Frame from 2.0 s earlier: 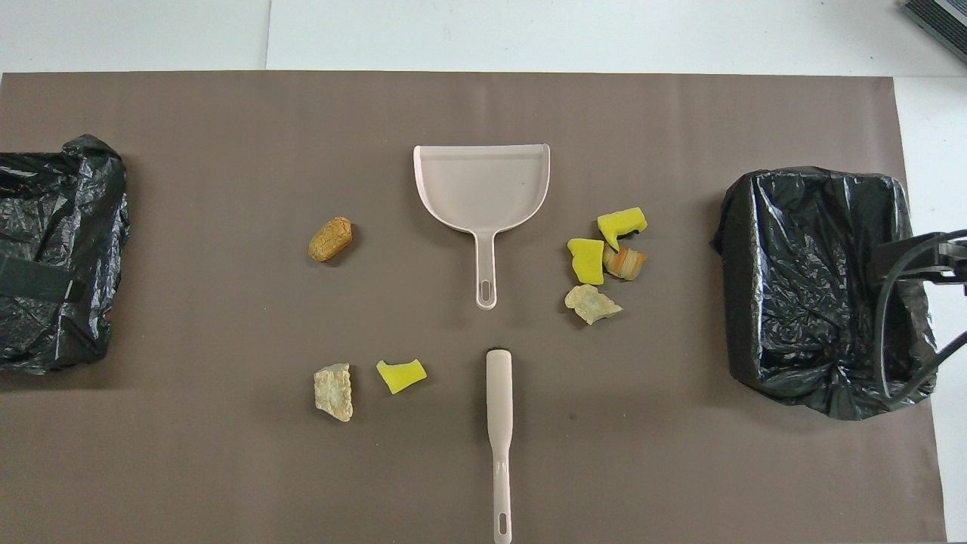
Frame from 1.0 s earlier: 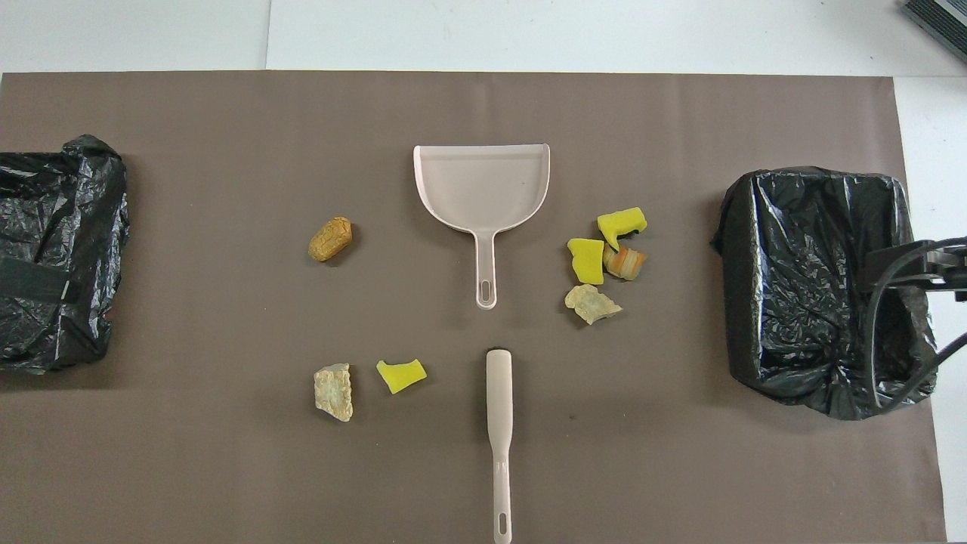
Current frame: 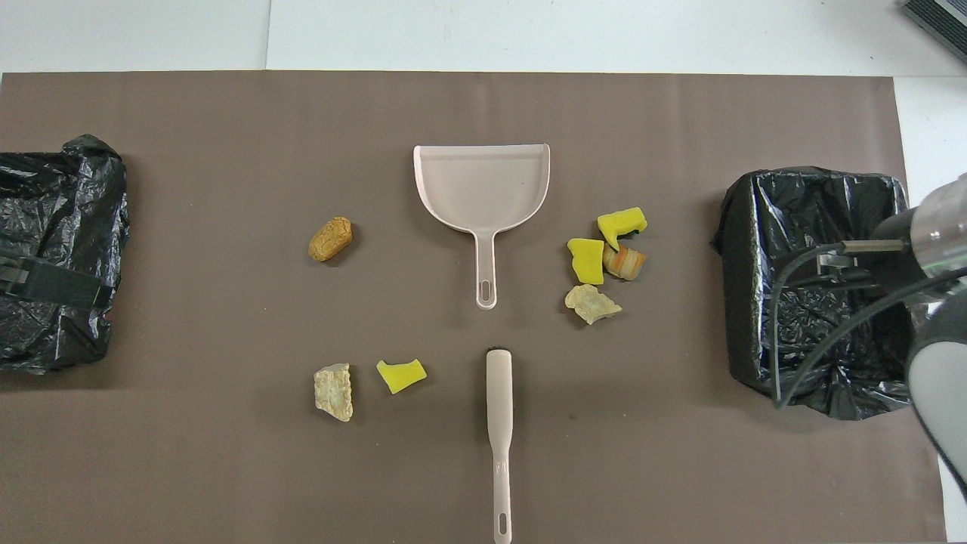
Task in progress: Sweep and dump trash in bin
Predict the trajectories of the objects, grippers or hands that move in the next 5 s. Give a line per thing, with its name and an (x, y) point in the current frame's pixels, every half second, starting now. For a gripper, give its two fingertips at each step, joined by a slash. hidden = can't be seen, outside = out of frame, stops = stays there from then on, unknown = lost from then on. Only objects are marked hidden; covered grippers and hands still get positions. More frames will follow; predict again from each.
beige dustpan: (482, 199) (482, 199) (482, 199) (482, 199) (483, 199) (488, 199) (509, 189) (572, 161) (588, 204) (546, 272) (518, 315)
beige hand brush: (500, 440) (500, 440) (500, 440) (500, 440) (500, 440) (500, 440) (500, 440) (499, 437) (413, 367) (308, 358) (264, 401)
robot's left gripper: (97, 296)/(9, 278) (196, 309)/(112, 289) (336, 360)/(267, 336) (448, 427)/(385, 406) (514, 467)/(455, 456) (517, 470)/(463, 463) (518, 478)/(480, 472) (506, 466)/(490, 464) (425, 391)/(408, 391) (307, 379)/(290, 379) (258, 432)/(241, 434)
robot's right gripper: (873, 286)/(787, 283) (704, 242)/(634, 236) (581, 241)/(521, 236) (527, 261)/(471, 260) (521, 263)/(471, 262) (502, 265)/(484, 265) (525, 254)/(505, 255) (634, 233)/(614, 243) (681, 243)/(671, 260) (642, 296)/(635, 315) (595, 323)/(592, 343)

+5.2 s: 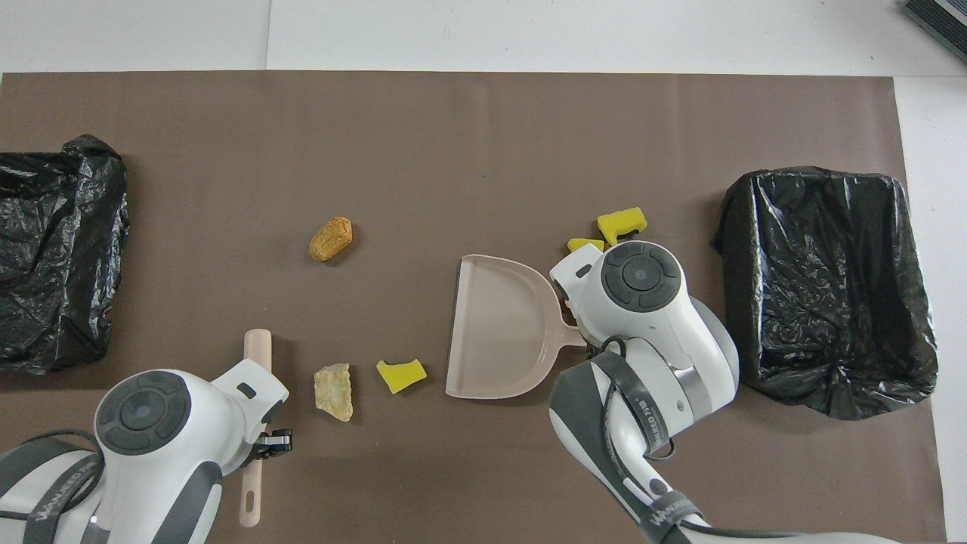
beige dustpan: (509, 329) (512, 340) (515, 341) (523, 338) (523, 338) (531, 333) (529, 326) (505, 335) stops
beige hand brush: (254, 423) (316, 444) (382, 411) (453, 396) (473, 392) (373, 303) (265, 217) (269, 242) (349, 287) (430, 338) (424, 344)
brown bread nugget: (331, 239) (331, 239) (331, 239) (331, 239) (331, 239) (331, 239) (331, 239) (331, 239) (392, 269) (494, 294) (526, 310)
large striped bread piece: (334, 391) (338, 390) (398, 358) (466, 345) (496, 344) (501, 339) (499, 332) (477, 340) (474, 340) (482, 341) (488, 342)
small yellow sponge piece: (400, 375) (400, 375) (430, 366) (491, 358) (528, 353) (537, 350) (535, 343) (511, 352) (509, 352) (513, 359) (516, 360)
robot's left gripper: (266, 451)/(248, 453) (332, 469)/(316, 474) (401, 432)/(385, 437) (470, 421)/(454, 424) (492, 421)/(475, 424) (383, 335)/(366, 335) (263, 247)/(246, 243) (263, 271)/(249, 266) (341, 314)/(327, 306) (428, 369)/(414, 363) (448, 372)/(432, 368)
robot's right gripper: (596, 328)/(594, 347) (601, 341)/(598, 361) (604, 342)/(601, 361) (607, 342)/(604, 362) (607, 342)/(605, 362) (617, 343)/(613, 362) (615, 338)/(610, 357) (592, 349)/(587, 367) stops

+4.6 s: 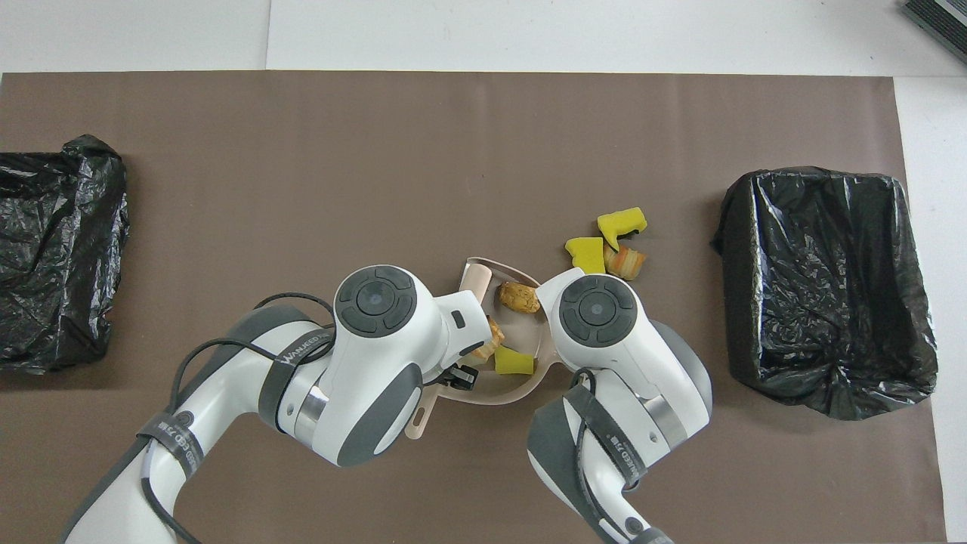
beige dustpan: (503, 335) (503, 335) (576, 305) (684, 261) (843, 249) (940, 259) (955, 273) (955, 274) (890, 249) (722, 232) (560, 232)
beige hand brush: (449, 348) (417, 343) (410, 387) (415, 453) (417, 478) stops
brown bread nugget: (520, 296) (528, 315) (606, 293) (716, 252) (874, 239) hidden (940, 264) (885, 263) hidden hidden (854, 261)
large striped bread piece: (485, 342) (488, 342) (562, 312) (668, 268) (823, 258) (854, 267) (805, 296) (799, 303) (799, 304) hidden (799, 304)
small yellow sponge piece: (514, 361) (517, 360) (590, 335) (695, 298) (854, 287) (944, 287) (937, 305) (888, 307) hidden hidden (863, 305)
robot's left gripper: (445, 375)/(430, 370) (432, 368)/(416, 364) (385, 411)/(367, 411) (416, 495)/(399, 497) (432, 516)/(416, 517) (431, 490)/(398, 493) (390, 380)/(325, 375) (274, 299)/(195, 284) (200, 261)/(109, 245) (167, 257)/(74, 245) (121, 248)/(27, 243)
robot's right gripper: (590, 350)/(585, 368) (590, 350)/(586, 368) (607, 333)/(601, 352) (743, 293)/(735, 314) outside outside outside outside outside (808, 290)/(787, 307) (593, 313)/(571, 314)

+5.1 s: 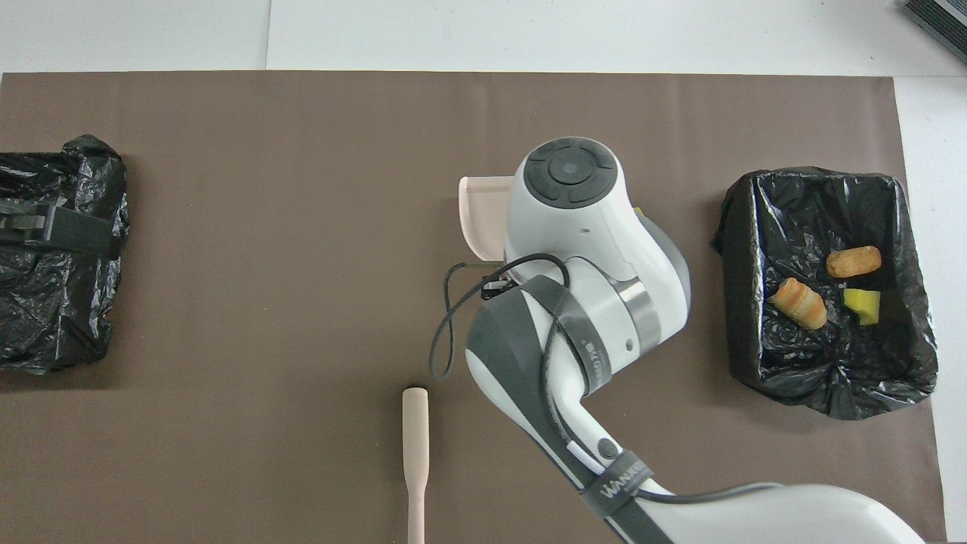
beige dustpan: (532, 230) (441, 219) (429, 224) (429, 224) (429, 224) (429, 224) (429, 224) (429, 224) (429, 224) (432, 221) (410, 212)
beige hand brush: (416, 476) (416, 476) (416, 476) hidden hidden (416, 476) (416, 476) (421, 471) (449, 451) (554, 403) (661, 321)
robot's left gripper: (108, 247)/(13, 243) (92, 252)/outside (88, 255)/outside (85, 255)/outside (91, 255)/outside (246, 231)/(163, 213) (387, 254)/(323, 240) (438, 276)/(383, 264) (447, 286)/(394, 275) (434, 280)/(414, 276) (395, 276)/(375, 270)
robot's right gripper: (545, 312)/(523, 311) (440, 296)/(421, 295) (430, 299)/(409, 297) (461, 334)/(396, 333) (465, 469)/(398, 473) (463, 542)/outside outside (433, 538)/(412, 538) (447, 512)/(431, 511) (560, 473)/(541, 472) (686, 375)/(668, 379)

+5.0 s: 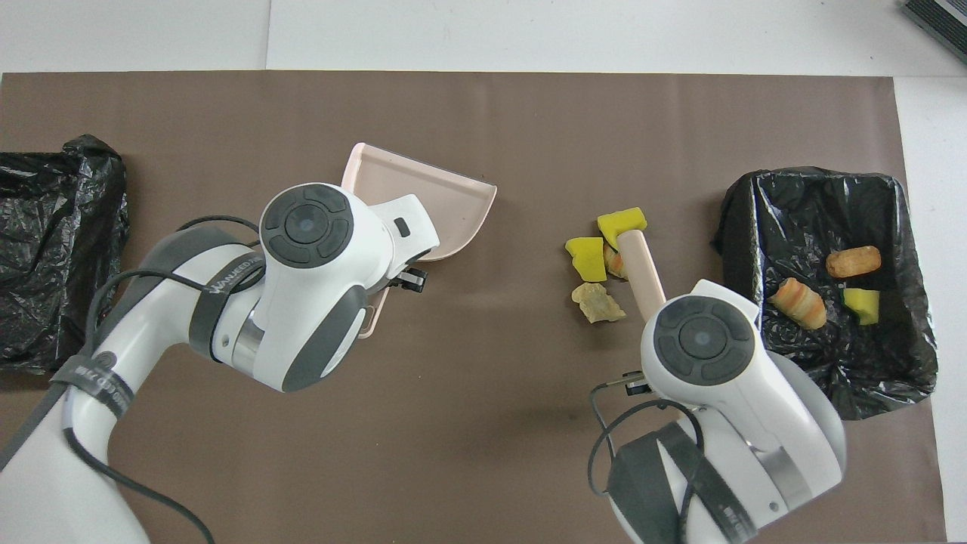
beige dustpan: (413, 212) (362, 215) (384, 259) (413, 299) (419, 316) (419, 322) (420, 325) (420, 324) (420, 315) stops
beige hand brush: (659, 323) (697, 271) (649, 299) (585, 329) (574, 340) (606, 354) (517, 373) (495, 367) (621, 294) (576, 300) (500, 344)
notched yellow sponge piece: (586, 258) (585, 258) (575, 256) (525, 263) (488, 258) (488, 258) (488, 258) (488, 258) (488, 258) (488, 258) (434, 275)
L-shaped yellow sponge piece: (621, 225) (620, 224) (604, 218) (552, 236) (541, 239) (542, 243) (542, 243) (542, 243) (542, 243) (529, 253) (457, 290)
small striped bread piece: (624, 263) (623, 263) (611, 262) (551, 285) (505, 313) (500, 311) (488, 307) (494, 316) (497, 313) (498, 311) (472, 341)
pale bread piece: (597, 304) (597, 304) (593, 305) (554, 322) (512, 349) (503, 347) (475, 340) (461, 333) (459, 327) (459, 324) (440, 337)
robot's left gripper: (398, 276)/(378, 270) (316, 277)/(298, 263) (313, 295)/(305, 274) (345, 325)/(340, 305) (353, 340)/(349, 320) stops
robot's right gripper: (683, 379)/(664, 383) (730, 314)/(712, 320) (680, 342)/(664, 347) (606, 378)/(591, 383) (593, 398)/(576, 402) (639, 413)/(622, 416) (528, 431)/(511, 433) (504, 435)/(486, 437) (650, 350)/(633, 355) (613, 339)/(599, 347) (532, 389)/(517, 396)

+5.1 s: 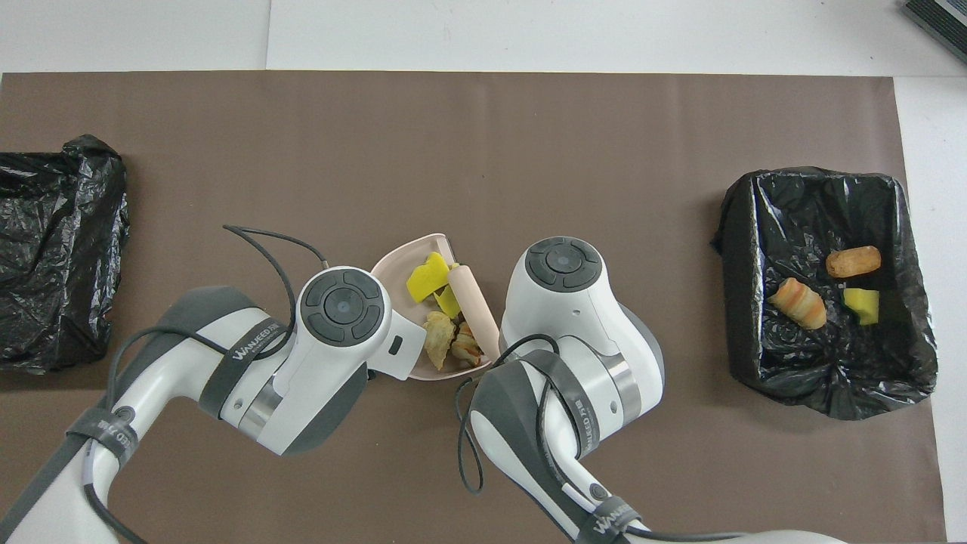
beige dustpan: (419, 313) (419, 313) (419, 310) (419, 308) (418, 309) (414, 312) (414, 315) (414, 318) (398, 312) (336, 284) (187, 242)
beige hand brush: (491, 349) (482, 358) (508, 360) (528, 353) (538, 339) (486, 365) (489, 370) hidden (513, 419) (506, 445) (505, 437)
notched yellow sponge piece: (428, 277) (404, 279) (403, 277) (405, 275) (404, 275) (400, 275) (401, 277) (404, 279) (392, 273) (333, 246) (184, 198)
L-shaped yellow sponge piece: (449, 295) (434, 303) (491, 295) (492, 296) (487, 295) (445, 297) (444, 302) (454, 308) (444, 304) (386, 279) (239, 236)
small striped bread piece: (468, 345) (449, 347) (452, 342) (452, 342) (449, 339) (432, 327) (430, 324) (428, 327) (414, 322) (356, 296) (212, 257)
pale bread piece: (438, 338) (425, 350) (423, 349) (423, 348) (422, 347) (417, 346) (415, 348) (411, 351) (392, 344) (324, 316) (175, 278)
robot's left gripper: (355, 347)/(348, 328) (355, 347)/(348, 328) (355, 342)/(348, 323) (356, 341)/(349, 322) (355, 341)/(349, 322) (354, 344)/(348, 324) (353, 345)/(348, 325) (349, 343)/(345, 323) (343, 340)/(340, 320) (260, 303)/(259, 283) (58, 265)/(56, 242)
robot's right gripper: (524, 395)/(509, 401) (509, 414)/(493, 419) (535, 420)/(518, 424) (570, 404)/(553, 409) (575, 382)/(560, 387) (500, 424)/(484, 429) (517, 427)/(500, 430) (540, 455)/(522, 456) (526, 487)/(508, 487) (517, 510)/(499, 510) (518, 497)/(501, 497)

